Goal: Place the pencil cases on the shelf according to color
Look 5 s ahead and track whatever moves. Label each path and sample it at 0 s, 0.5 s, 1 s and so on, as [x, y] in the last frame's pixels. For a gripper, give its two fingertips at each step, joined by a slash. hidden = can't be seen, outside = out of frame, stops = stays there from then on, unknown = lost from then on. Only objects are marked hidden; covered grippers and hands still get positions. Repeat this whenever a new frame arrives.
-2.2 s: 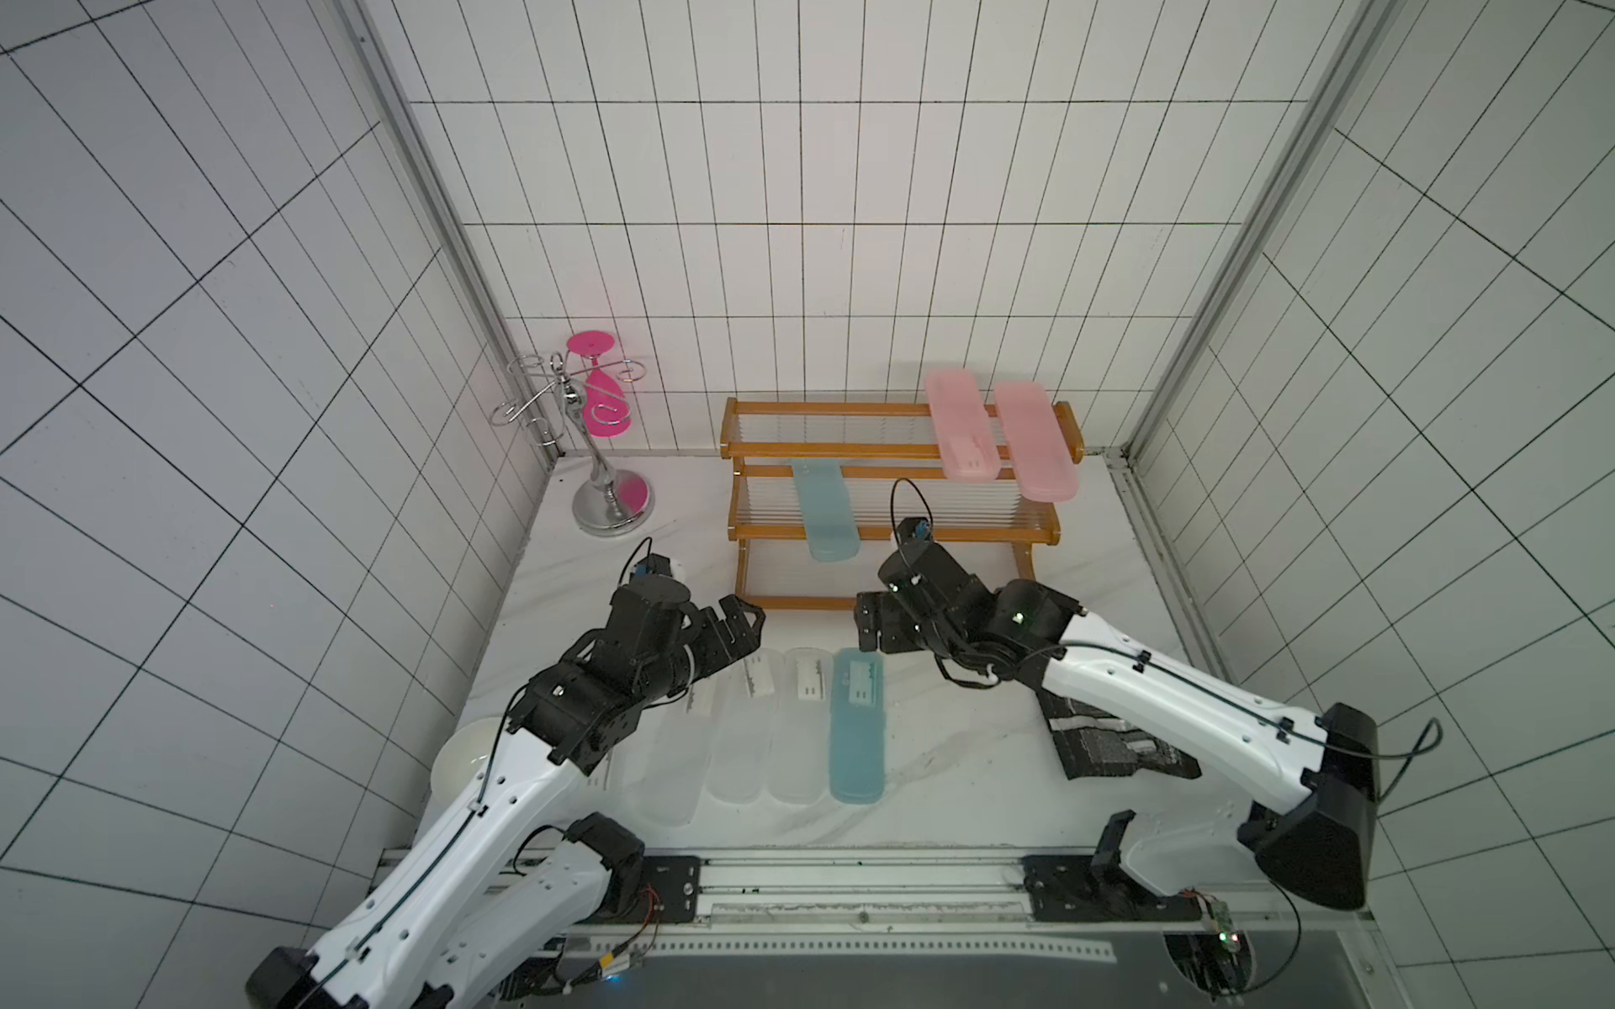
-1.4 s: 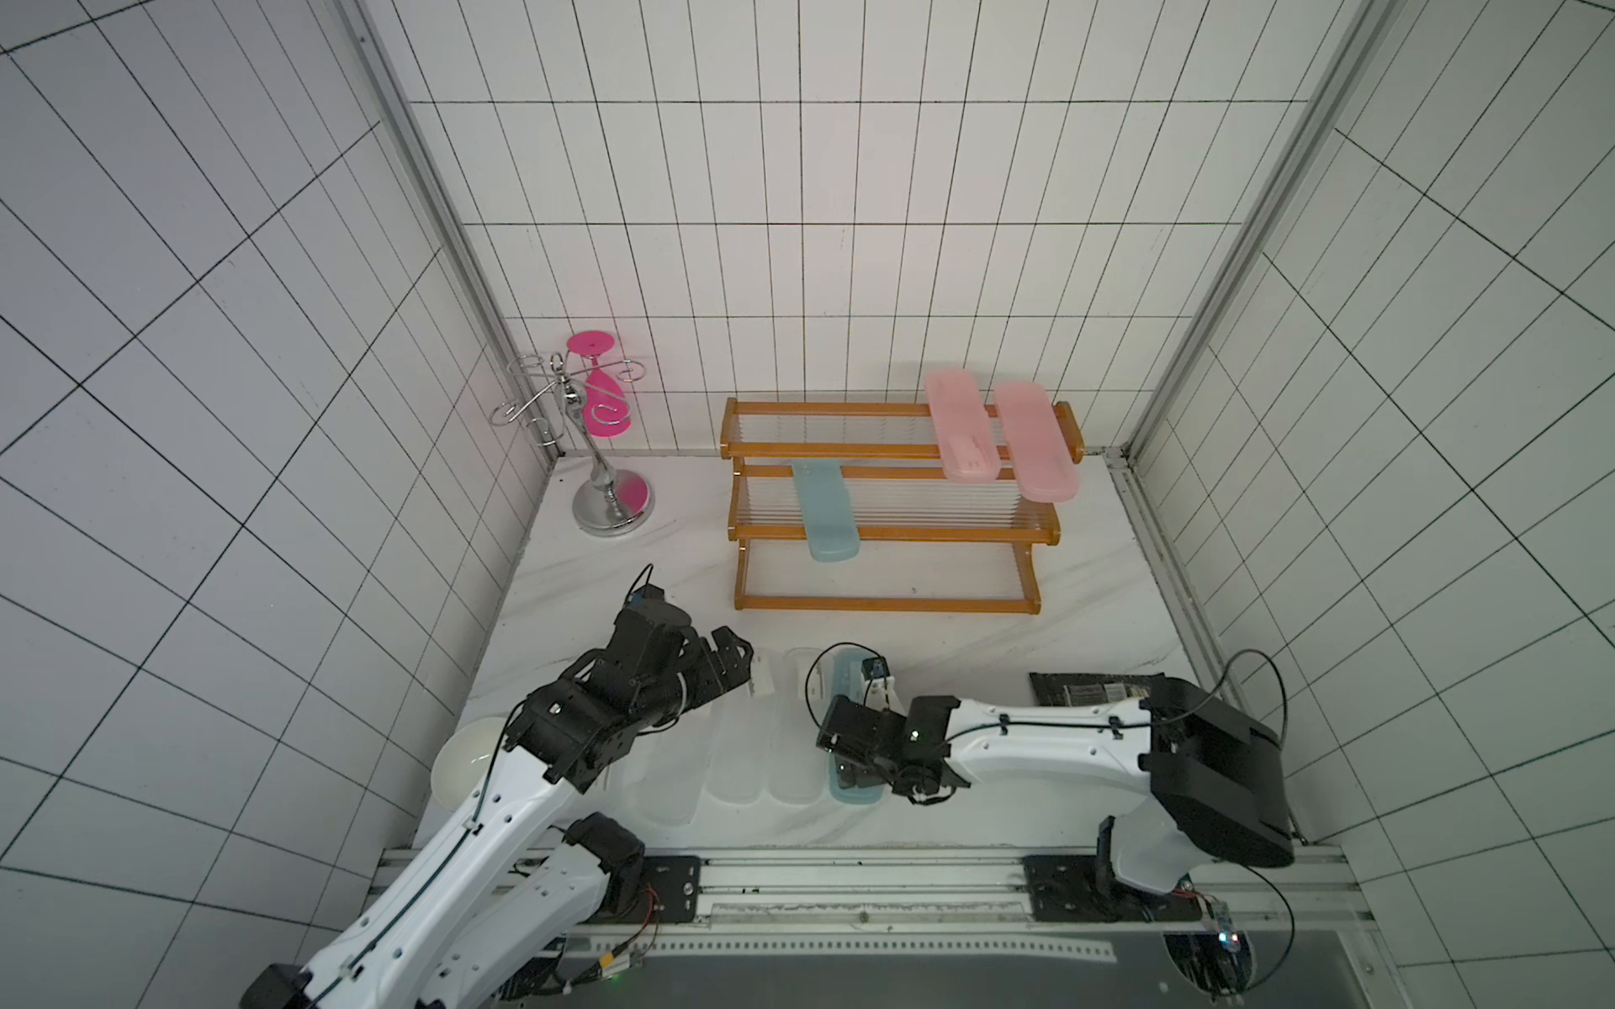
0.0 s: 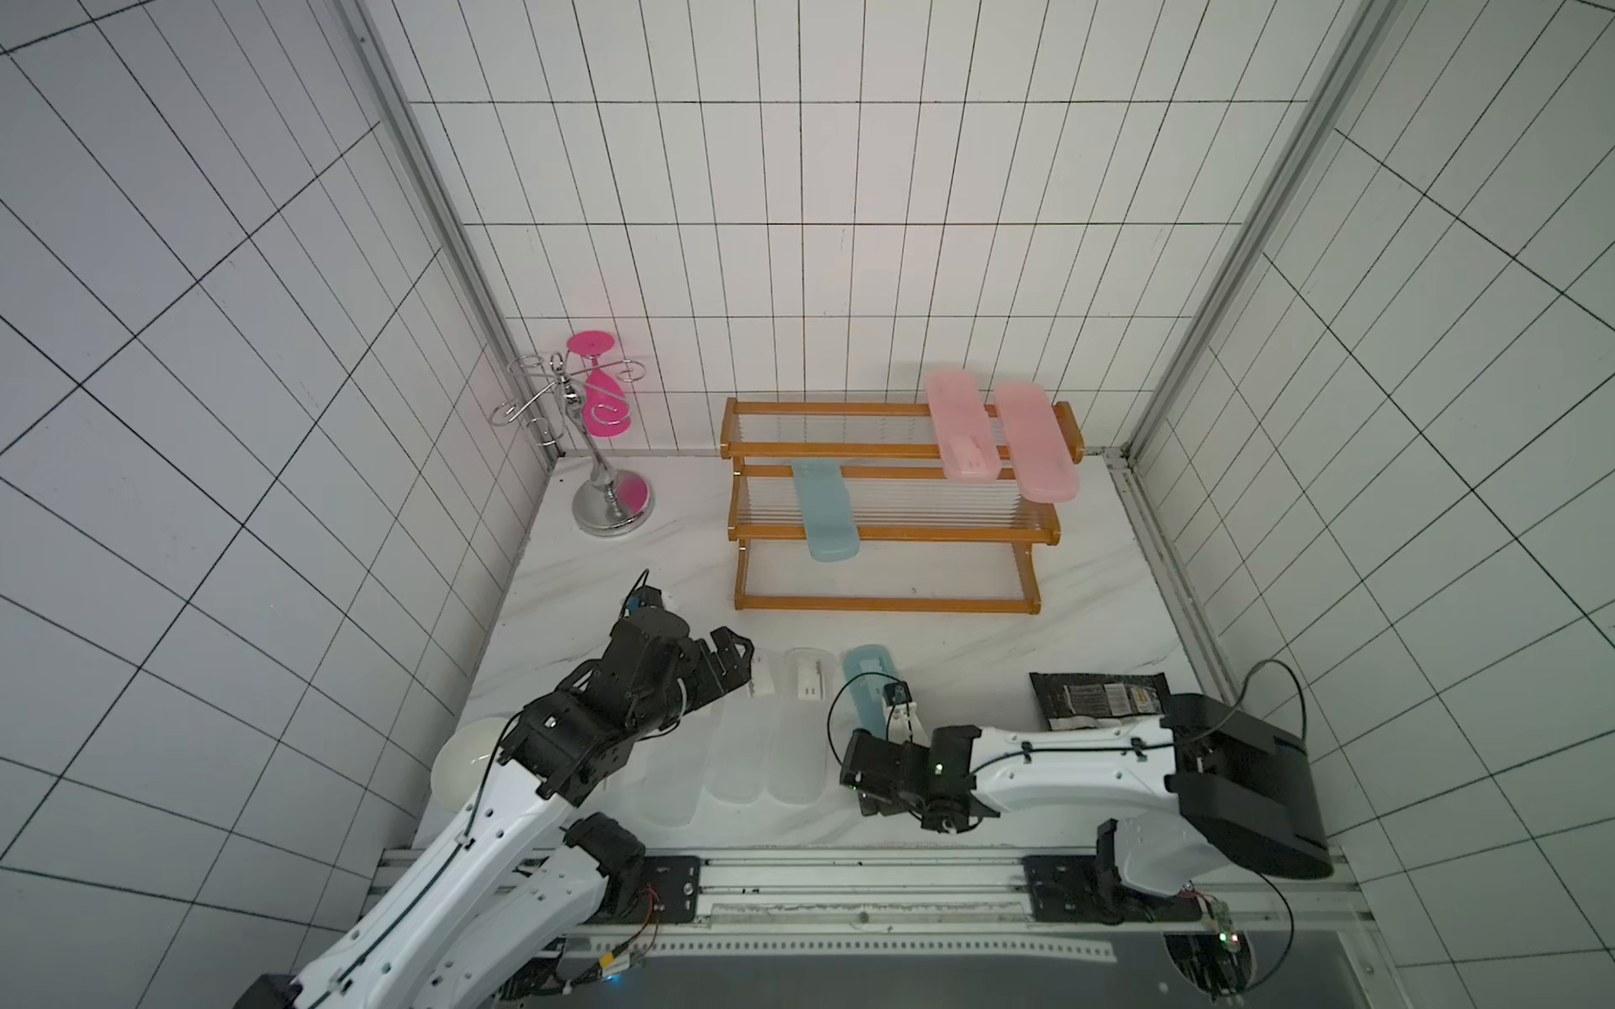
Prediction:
blue pencil case: [883, 719] [913, 707] [953, 637] [943, 591] [921, 554] [898, 517] stops
robot's left gripper: [696, 677]/[751, 646] [698, 678]/[753, 648] [703, 667]/[758, 637] [706, 659]/[761, 631] [716, 648]/[772, 622] [724, 641]/[780, 617] [731, 640]/[788, 620] [733, 638]/[791, 621] [712, 628]/[772, 608] [685, 679]/[748, 657] [738, 739]/[801, 723]
robot's right gripper: [868, 779]/[933, 766] [908, 771]/[959, 767] [941, 707]/[996, 704] [959, 642]/[1014, 642] [912, 598]/[964, 595] [896, 570]/[946, 565] [884, 547]/[932, 544] [872, 535]/[935, 534] [869, 553]/[936, 555] [899, 678]/[967, 670] [921, 731]/[989, 725]

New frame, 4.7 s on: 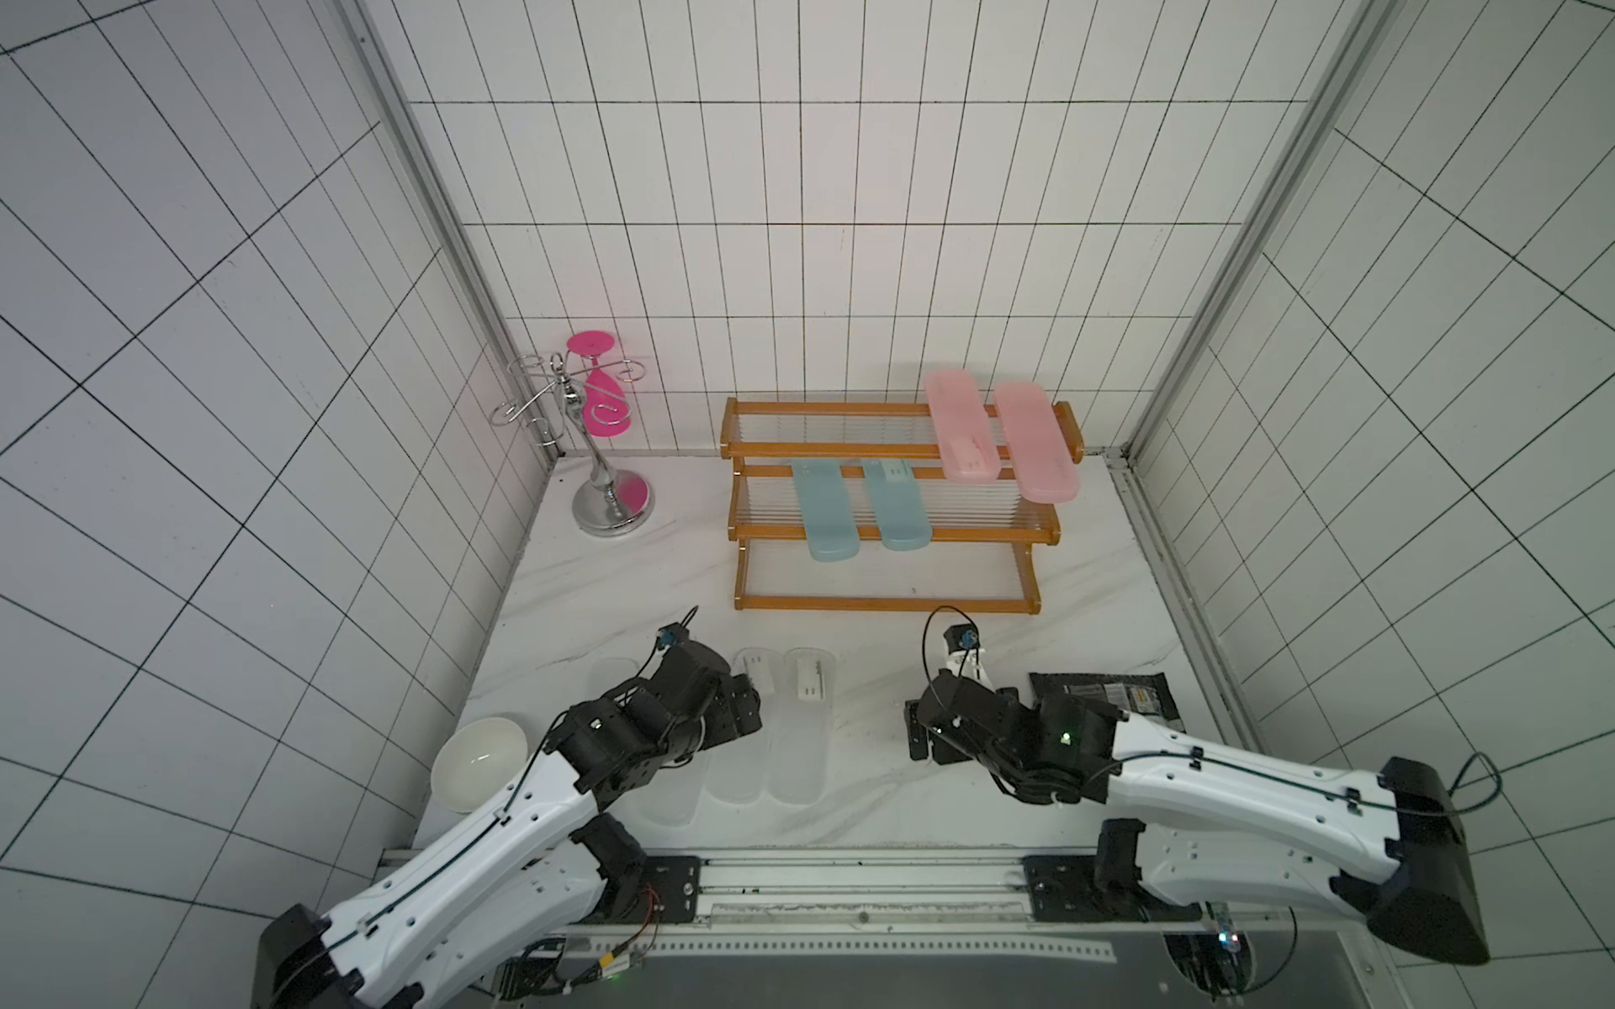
clear pencil case: [797, 724] [797, 724] [798, 724] [799, 724] [800, 724] [820, 720] [840, 717] [855, 714] stops
robot's left gripper: [696, 721]/[757, 698] [763, 741]/[825, 727] [796, 740]/[859, 730] [774, 734]/[840, 724] [772, 739]/[837, 731] [811, 740]/[875, 734] [804, 710]/[868, 699] [705, 703]/[767, 676] [677, 711]/[737, 681] [702, 717]/[760, 691] [701, 712]/[760, 686]
robot's right gripper: [907, 714]/[975, 704] [937, 724]/[1006, 723] [967, 729]/[1034, 731] [961, 732]/[1030, 732] [955, 731]/[1024, 732] [969, 728]/[1038, 730] [968, 730]/[1037, 732] [873, 735]/[939, 725] [832, 741]/[895, 726] [886, 740]/[950, 731] [881, 764]/[944, 746]

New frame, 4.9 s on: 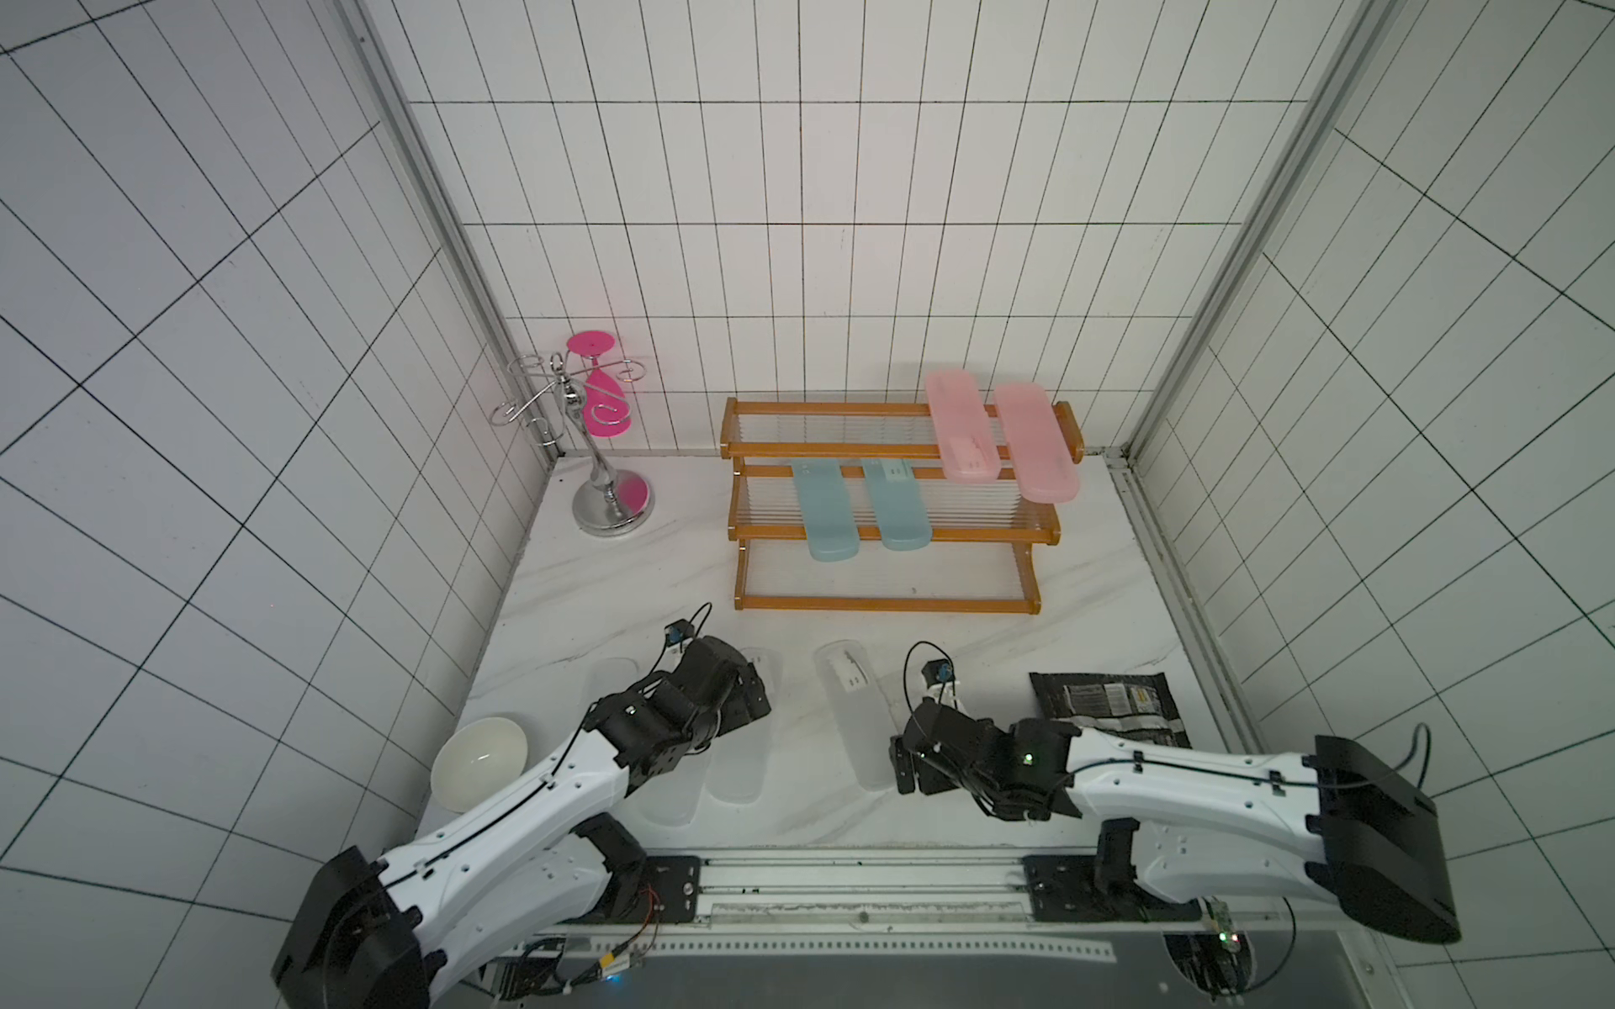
clear pencil case: [860, 714] [860, 714] [863, 714] [865, 714] [892, 702] [936, 682] [979, 661] [997, 640] [997, 619] [995, 597] [993, 577]
robot's left gripper: [703, 712]/[761, 686] [695, 712]/[754, 685] [693, 711]/[751, 684] [694, 713]/[753, 686] [692, 712]/[751, 686] [709, 691]/[769, 668] [724, 693]/[784, 671] [722, 698]/[782, 677] [724, 705]/[783, 685] [733, 708]/[793, 690] [739, 705]/[798, 689]
robot's right gripper: [891, 755]/[953, 741] [836, 767]/[899, 746] [855, 771]/[919, 755] [854, 775]/[917, 758] [860, 772]/[910, 758] [917, 737]/[970, 732] [981, 711]/[1033, 717] [978, 697]/[1028, 705] [982, 664]/[1031, 672] [978, 639]/[1026, 645] [971, 609]/[1017, 616]

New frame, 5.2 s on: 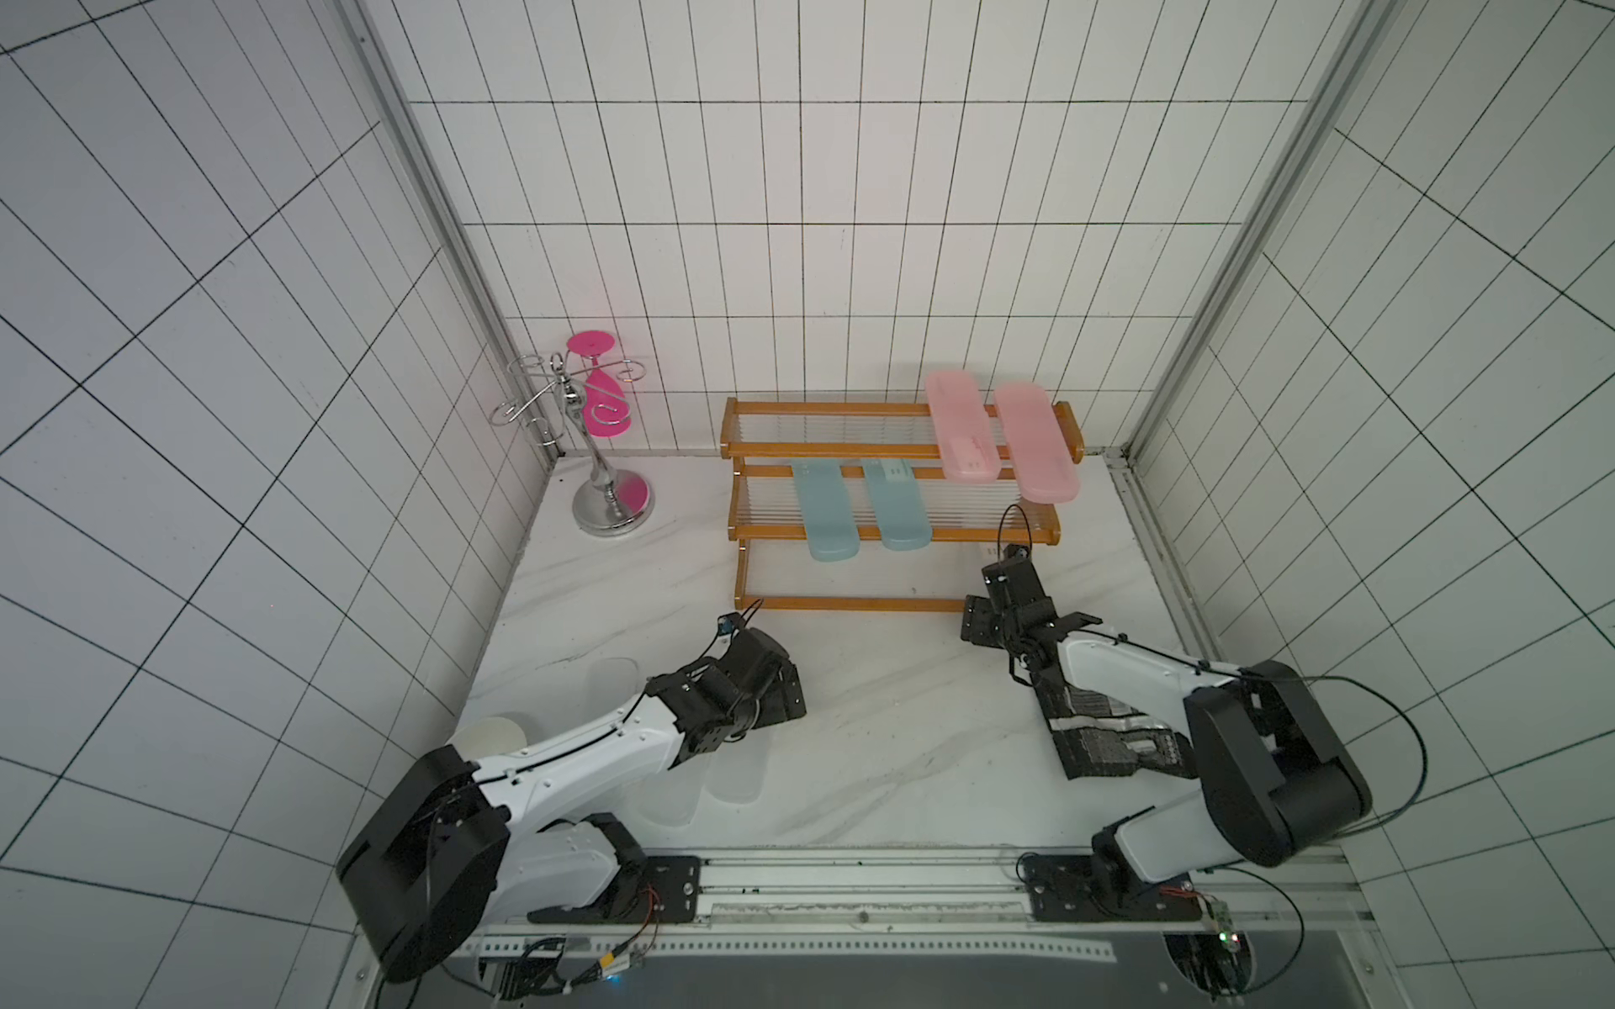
clear pencil case: [742, 724] [742, 724] [742, 724] [748, 725] [764, 728] [860, 724] stops
clear pencil case: [681, 744] [681, 744] [681, 744] [681, 744] [681, 744] [681, 744] [681, 744] [689, 745] [702, 747] [714, 749] [719, 749]
robot's left gripper: [740, 704]/[799, 689] [741, 707]/[800, 692] [748, 711]/[808, 698] [712, 727]/[775, 712] [713, 736]/[776, 722] [829, 741]/[894, 742] [730, 720]/[793, 700] [644, 736]/[702, 699] [677, 741]/[733, 708] [687, 722]/[745, 691] [680, 727]/[738, 696]
robot's right gripper: [970, 611]/[1016, 618] [964, 600]/[1019, 608] [972, 582]/[1032, 595] [971, 630]/[1032, 643] [963, 679]/[1026, 688] [1003, 694]/[1068, 708] [962, 709]/[1026, 719] [863, 718]/[928, 716] [856, 730]/[921, 727] [864, 749]/[930, 740] [848, 770]/[915, 762]

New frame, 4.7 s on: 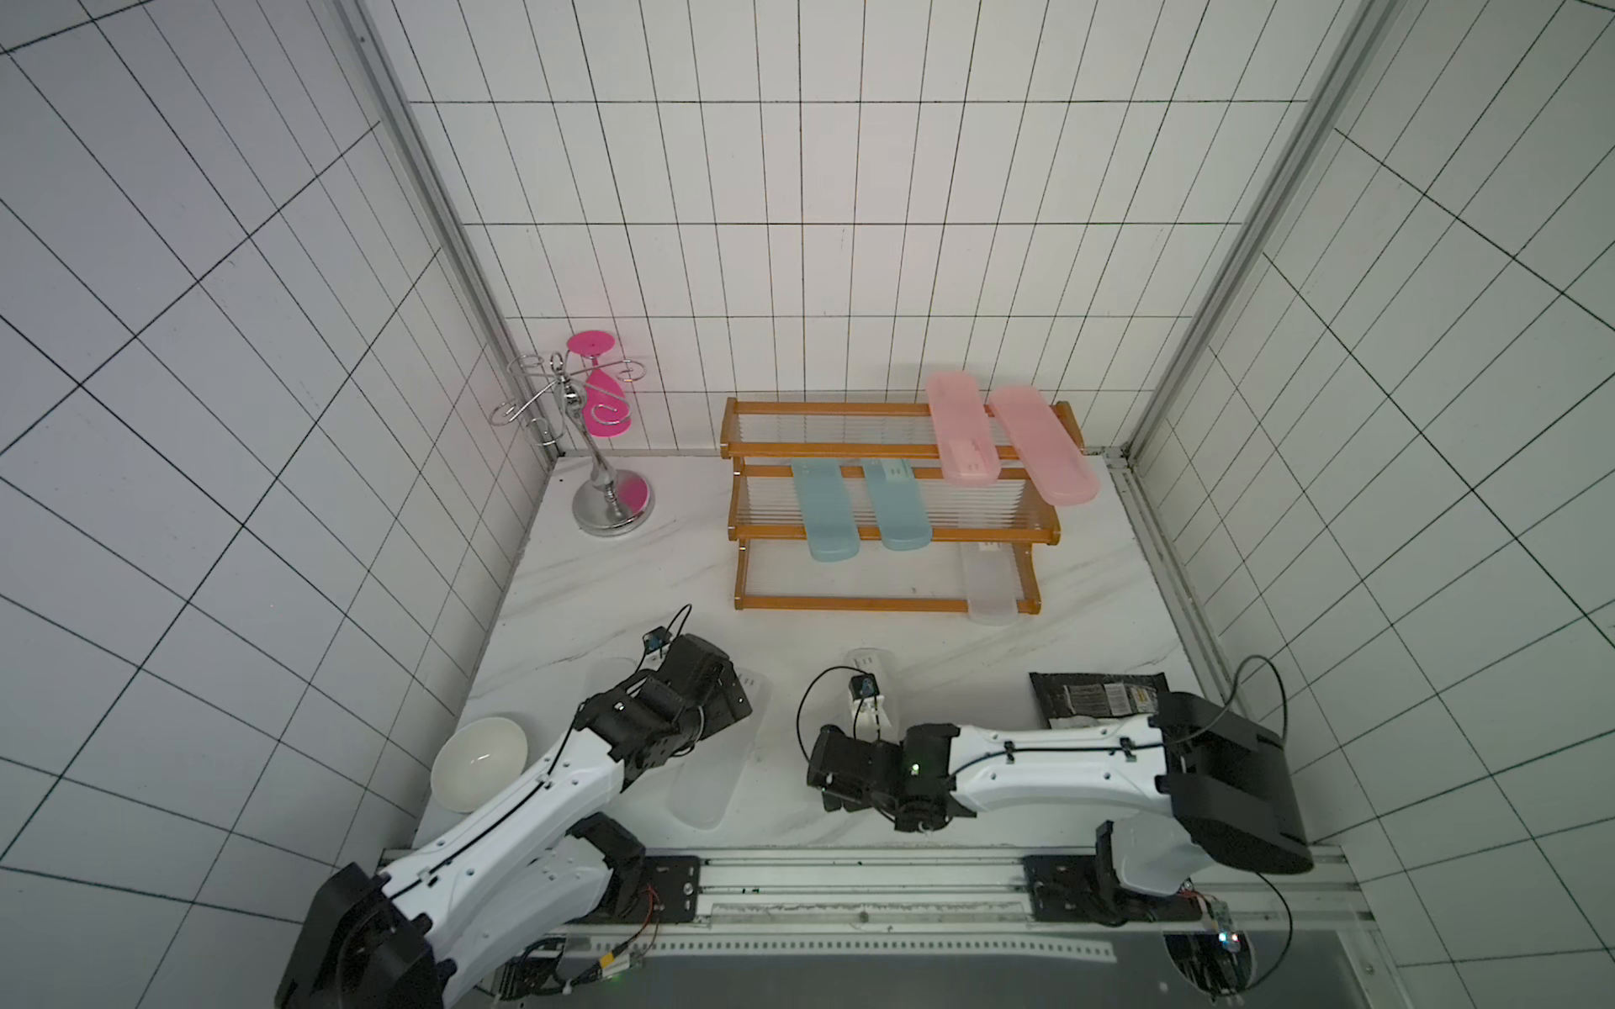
clear pencil case: [868, 724] [871, 724] [873, 724] [877, 723] [891, 721] [891, 721] [894, 714] [912, 676] [930, 638] [943, 602] [938, 576]
robot's left gripper: [682, 724]/[740, 693] [691, 738]/[751, 711] [687, 736]/[745, 702] [698, 752]/[756, 721] [712, 736]/[768, 704] [705, 728]/[761, 695] [701, 722]/[758, 690] [692, 715]/[749, 683] [688, 702]/[745, 669] [695, 702]/[754, 673] [709, 711]/[767, 686]
robot's right gripper: [830, 768]/[896, 755] [884, 772]/[952, 767] [849, 763]/[915, 754] [866, 770]/[932, 764] [888, 768]/[954, 762] [860, 778]/[926, 768] [870, 783]/[933, 775] [897, 752]/[949, 750] [930, 687]/[978, 689] [929, 649]/[975, 649] [925, 615]/[970, 617]

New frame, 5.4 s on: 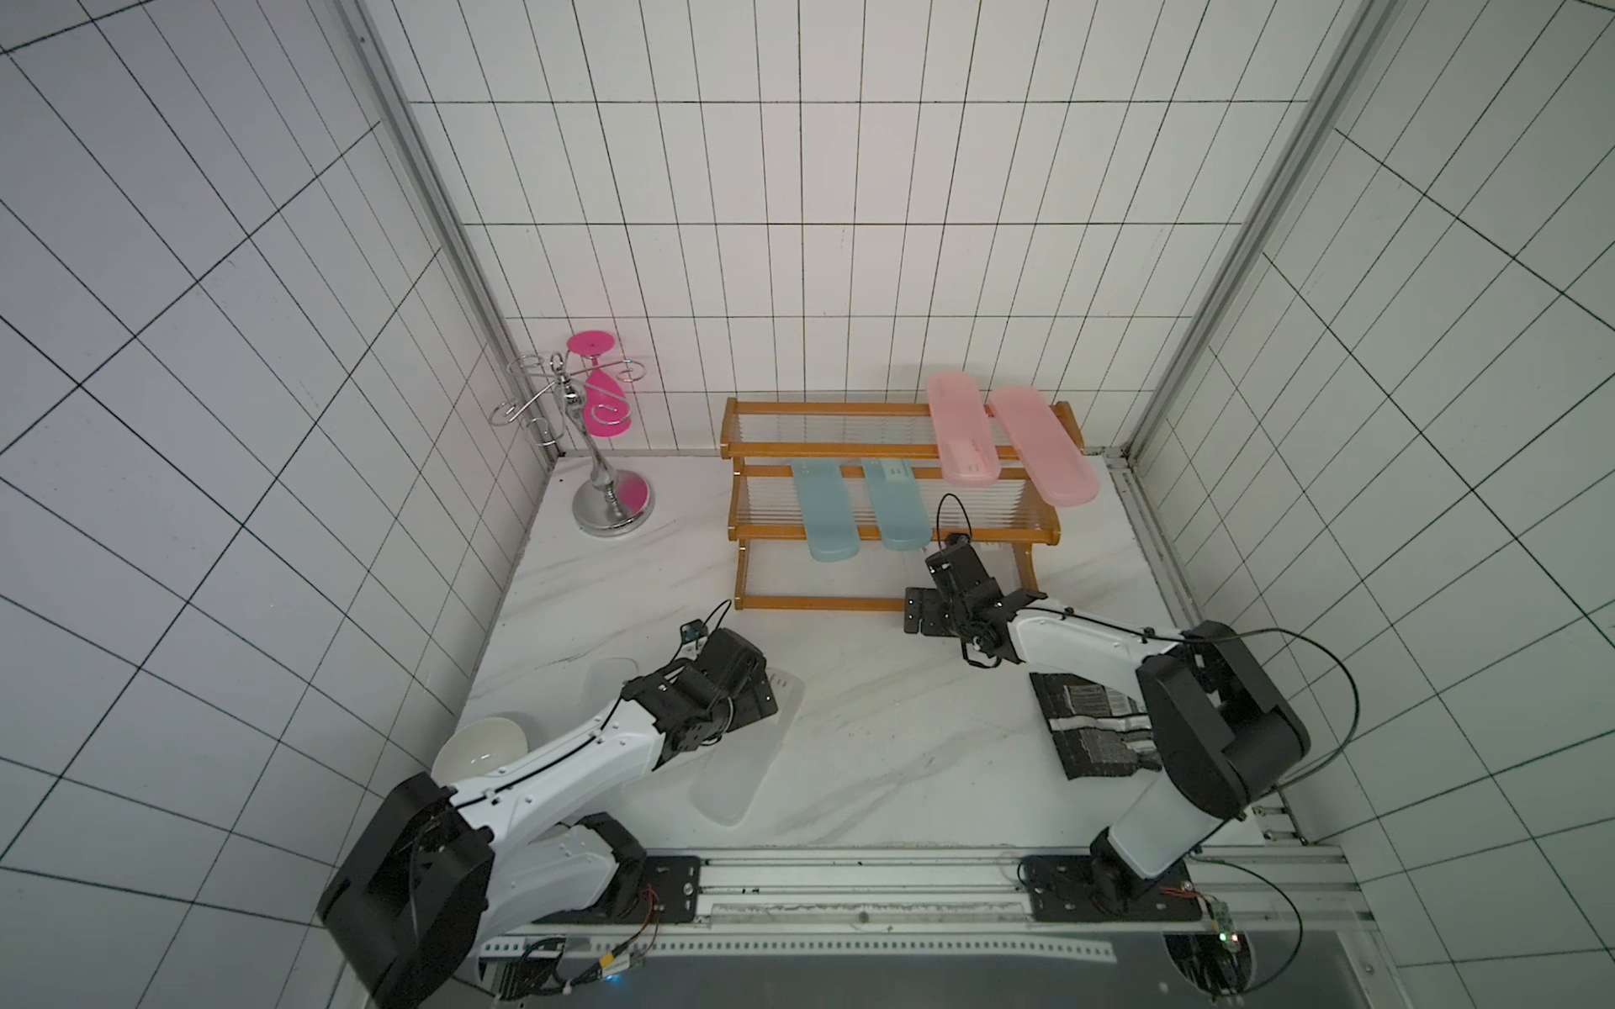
clear pencil case: [747, 747] [747, 747] [747, 747] [755, 746] [775, 745] [796, 744] [800, 744] [800, 744] [800, 744] [803, 742] [823, 732]
robot's left gripper: [707, 715]/[765, 691] [696, 723]/[756, 697] [698, 750]/[758, 722] [709, 760]/[770, 734] [773, 728]/[837, 707] [690, 733]/[752, 704] [737, 776]/[803, 762] [753, 766]/[817, 748] [721, 773]/[785, 754] [740, 788]/[802, 774] [814, 762]/[878, 758]
robot's right gripper: [911, 605]/[969, 608] [893, 608]/[954, 612] [913, 675]/[977, 678] [934, 702]/[997, 703] [937, 712]/[1000, 714] [925, 732]/[989, 728] [927, 726]/[991, 729] [916, 739]/[964, 738] [873, 736]/[910, 733] [840, 700]/[874, 701] [868, 668]/[909, 669]

